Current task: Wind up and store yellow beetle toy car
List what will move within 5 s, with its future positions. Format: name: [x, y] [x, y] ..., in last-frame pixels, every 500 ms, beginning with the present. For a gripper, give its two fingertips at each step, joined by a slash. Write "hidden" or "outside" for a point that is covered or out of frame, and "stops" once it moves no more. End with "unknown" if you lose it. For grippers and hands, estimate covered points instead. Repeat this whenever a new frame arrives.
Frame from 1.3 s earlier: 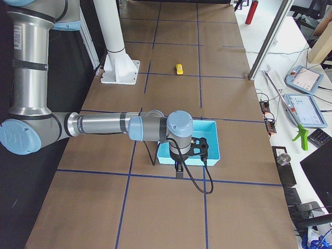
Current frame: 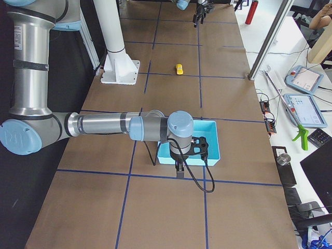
robot's left gripper: [201, 23]/[195, 27] [197, 41]/[188, 44] [193, 58]/[182, 60] [192, 64]/[181, 64] [191, 66]/[180, 65] [188, 67]/[177, 67] [188, 68]/[177, 69] [186, 70]/[175, 70] [183, 71]/[176, 72] [184, 71]/[177, 72] [188, 74]/[181, 74]

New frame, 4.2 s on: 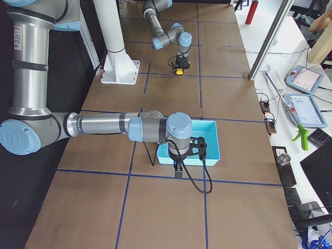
yellow beetle toy car: [179, 69] [182, 70] [183, 71] [184, 72] [185, 72] [185, 73] [186, 73] [186, 73] [186, 71] [186, 70] [185, 68]
robot's left gripper: [183, 71]/[177, 72] [185, 72]/[179, 72] [188, 75]/[182, 76] [189, 75]/[183, 75] [189, 75]/[183, 75] [189, 76]/[182, 76] [189, 76]/[183, 76] [190, 75]/[184, 75] [190, 74]/[184, 74] [189, 72]/[183, 72] [188, 70]/[182, 70]

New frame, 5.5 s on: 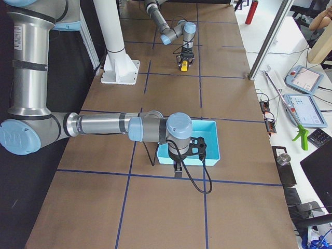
yellow beetle toy car: [184, 66] [184, 76] hidden hidden hidden hidden hidden [183, 117] stops
robot's left gripper: [188, 69]/[181, 68] [190, 67]/[179, 67] [190, 67]/[180, 67] [200, 57]/[190, 58] [211, 39]/[202, 43] [210, 19]/[203, 23] outside/[200, 4] outside stops
robot's right gripper: [177, 155]/[178, 174] [177, 155]/[178, 174] [177, 155]/[178, 173] [177, 152]/[179, 170] [176, 147]/[179, 165] [178, 127]/[185, 142] [177, 118]/[190, 128] [178, 116]/[194, 120] [185, 106]/[201, 109] [180, 106]/[195, 107] [176, 113]/[190, 115]

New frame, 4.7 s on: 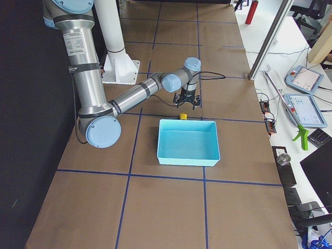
yellow beetle toy car: [183, 117] [183, 117] [183, 117] [183, 117] [183, 117] [183, 112] [183, 105] [183, 98] [183, 112] [184, 127] [185, 141]
robot's right gripper: [178, 108]/[193, 109] [176, 116]/[190, 117] [175, 117]/[189, 118] [175, 117]/[189, 117] [177, 117]/[190, 118] [177, 119]/[189, 120] [179, 116]/[186, 116] [179, 99]/[186, 99] [179, 104]/[187, 105] [181, 129]/[189, 129] [182, 139]/[190, 139]

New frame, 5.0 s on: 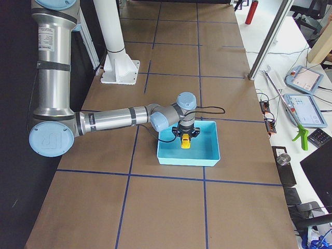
robot's right gripper: [182, 139]/[190, 139] [177, 140]/[184, 140] [177, 142]/[184, 143] [179, 142]/[186, 143] [181, 142]/[188, 142] [179, 141]/[193, 142] [185, 136]/[202, 138] [188, 126]/[203, 137] [184, 141]/[189, 158] [181, 154]/[181, 172] [180, 156]/[179, 174]

